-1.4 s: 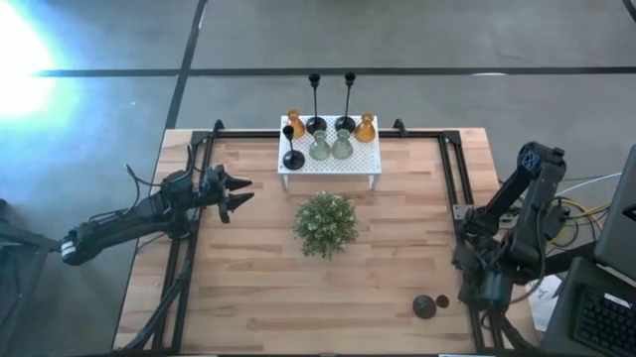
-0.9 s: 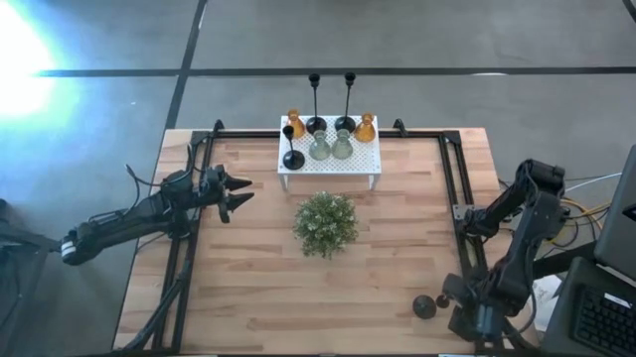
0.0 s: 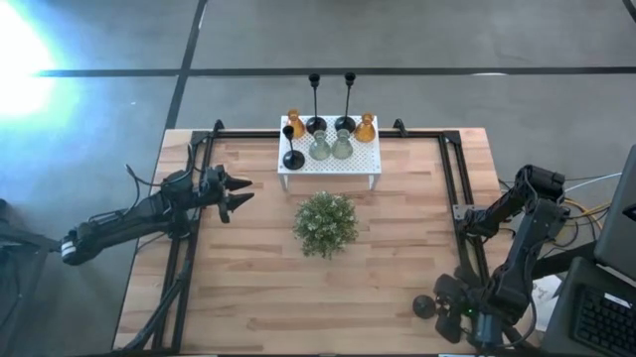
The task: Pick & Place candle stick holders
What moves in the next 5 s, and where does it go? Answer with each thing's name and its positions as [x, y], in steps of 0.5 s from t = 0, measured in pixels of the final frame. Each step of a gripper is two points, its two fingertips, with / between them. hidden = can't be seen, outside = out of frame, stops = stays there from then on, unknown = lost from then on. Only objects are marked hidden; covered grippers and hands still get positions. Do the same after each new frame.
short black candlestick holder: [429, 305] [428, 305] [418, 296] [400, 256] [385, 196] [376, 168] [369, 149] stops
robot's right gripper: [433, 311]/[437, 299] [428, 305]/[431, 298] [425, 300]/[427, 296] [409, 259]/[410, 255] [395, 192]/[397, 188] [382, 156]/[383, 152] [373, 145]/[374, 142] stops

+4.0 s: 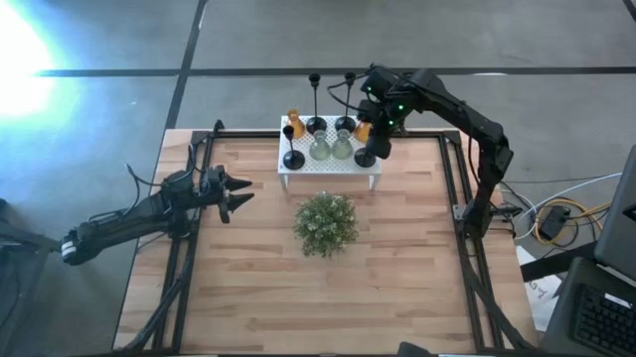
robot's right gripper: [370, 143]/[371, 140] [370, 144]/[371, 141] [369, 146]/[370, 142] [367, 148]/[369, 140] [365, 147]/[369, 132] [368, 147]/[374, 129] [388, 149]/[395, 132] [415, 188]/[418, 171] [400, 211]/[398, 203] [395, 213]/[395, 213] [412, 221]/[412, 221]

